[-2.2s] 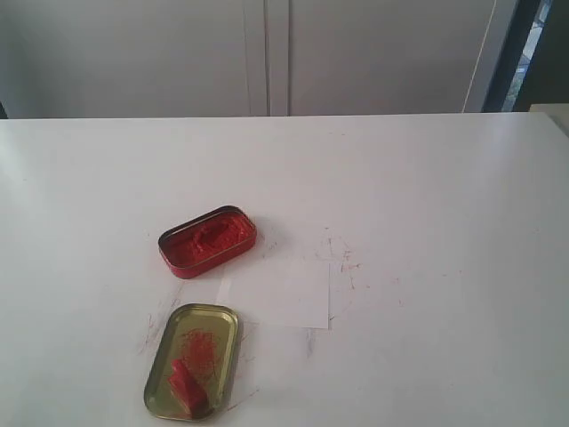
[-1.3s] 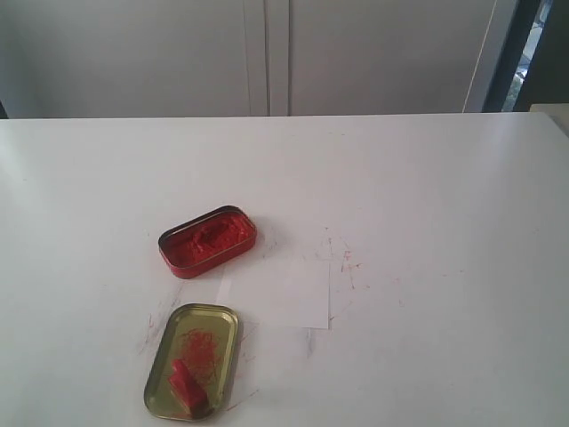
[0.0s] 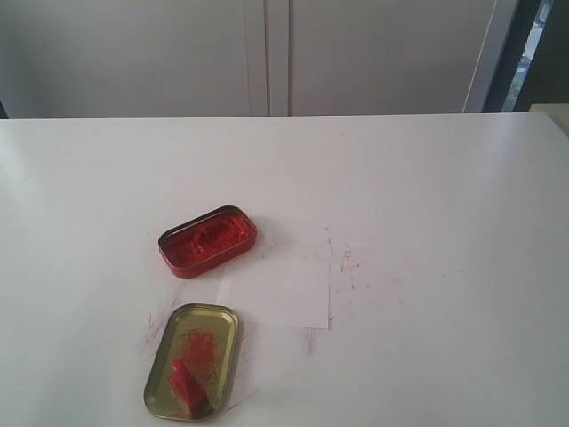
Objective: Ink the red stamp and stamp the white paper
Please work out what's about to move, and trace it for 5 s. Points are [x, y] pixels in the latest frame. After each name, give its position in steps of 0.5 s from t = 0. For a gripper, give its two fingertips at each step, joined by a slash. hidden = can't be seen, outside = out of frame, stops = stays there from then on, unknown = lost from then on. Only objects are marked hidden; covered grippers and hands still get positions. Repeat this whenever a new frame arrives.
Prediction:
robot's left gripper: outside outside outside outside outside outside outside [67, 319]/[69, 323] [114, 371]/[115, 376] [142, 422]/outside [156, 366]/[154, 372]

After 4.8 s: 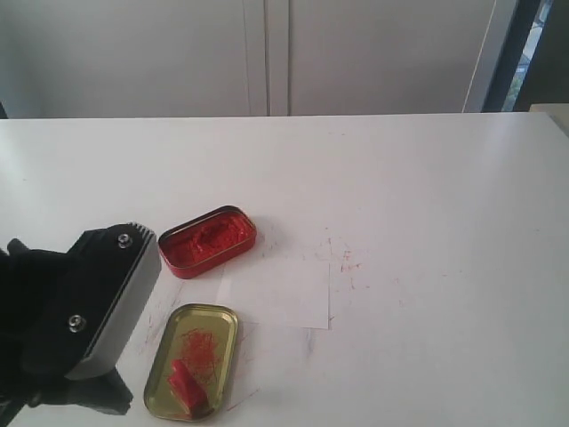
red stamp: [188, 387] [188, 387] [188, 387] [188, 387] [188, 387] [188, 387] [188, 388] [189, 390] [192, 359] [194, 304] [171, 226]
robot's left gripper: [145, 381]/[144, 388] [193, 341]/[191, 346] [187, 342]/[182, 349] [212, 332]/[189, 360] [218, 341]/[196, 369] [218, 355]/[196, 382] [217, 363]/[196, 389] [214, 367]/[201, 383] [216, 351]/[205, 368] [222, 284]/[218, 302] [188, 201]/[192, 214]

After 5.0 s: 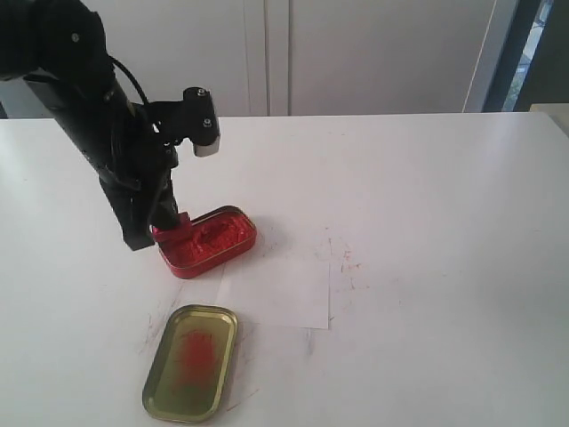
red stamp: [171, 226] [186, 222] [186, 233] [192, 230] [210, 217] [218, 230] [219, 232] [219, 232] [219, 231] [220, 231] [216, 226]
robot's left gripper: [188, 201]/[192, 214] [200, 205]/[207, 214] [204, 214]/[211, 223] [211, 207]/[218, 215] [229, 197]/[237, 205] [234, 213]/[242, 221] [235, 217]/[242, 225] [234, 221]/[242, 229] [232, 221]/[241, 227] [233, 223]/[241, 229] [230, 212]/[238, 219]

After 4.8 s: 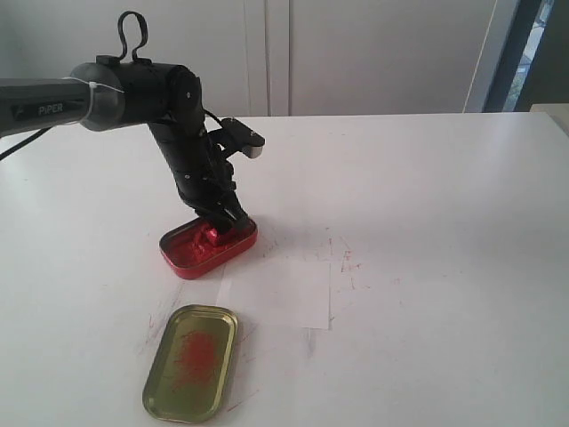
red stamp: [220, 231] [211, 217] [206, 212] [204, 217] [204, 221] [204, 220] [201, 208] [240, 237] [261, 250] [270, 251] [274, 258]
red ink tin: [208, 243] [199, 229] [195, 224] [193, 231] [194, 240] [196, 245] stops
robot's left gripper: [233, 216]/[242, 222] [225, 199]/[234, 205] [223, 193]/[232, 200] [223, 194]/[232, 200] [221, 203]/[230, 210] [221, 202]/[229, 209] [218, 189]/[228, 195] [272, 227]/[281, 236] [276, 225]/[286, 235] [295, 225]/[304, 235] [298, 231]/[307, 242]

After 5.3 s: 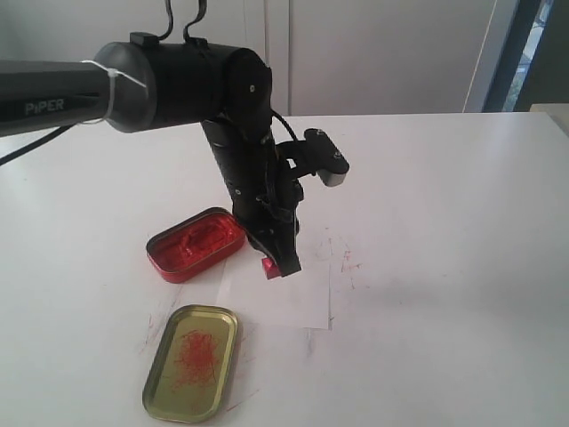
red stamp: [275, 264] [272, 281] [272, 284] [274, 282] stops
robot's left gripper: [298, 242]/[306, 253] [294, 257]/[300, 269] [296, 263]/[302, 274] [294, 268]/[300, 279] [291, 275]/[297, 285] [292, 275]/[298, 286] [293, 275]/[299, 286] [292, 275]/[298, 286] [292, 275]/[298, 286] [293, 269]/[299, 280] [293, 262]/[299, 273]

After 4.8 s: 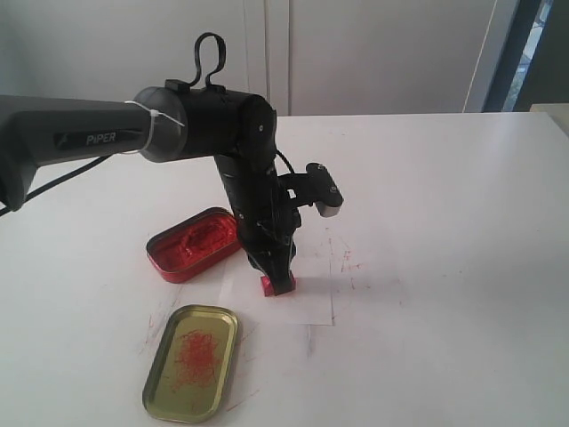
red stamp: [276, 281] [273, 274] [273, 265] [274, 268] [307, 279] [308, 285] [302, 343] [293, 385] [290, 394] [287, 385] [284, 376]
robot's left gripper: [293, 263]/[299, 274] [291, 259]/[296, 270] [291, 247]/[297, 259] [290, 244]/[298, 254] [324, 265]/[334, 273] [318, 262]/[326, 267] [308, 329]/[316, 334] [304, 368]/[313, 374] [298, 371]/[316, 384] [274, 371]/[290, 389] [286, 325]/[300, 344]

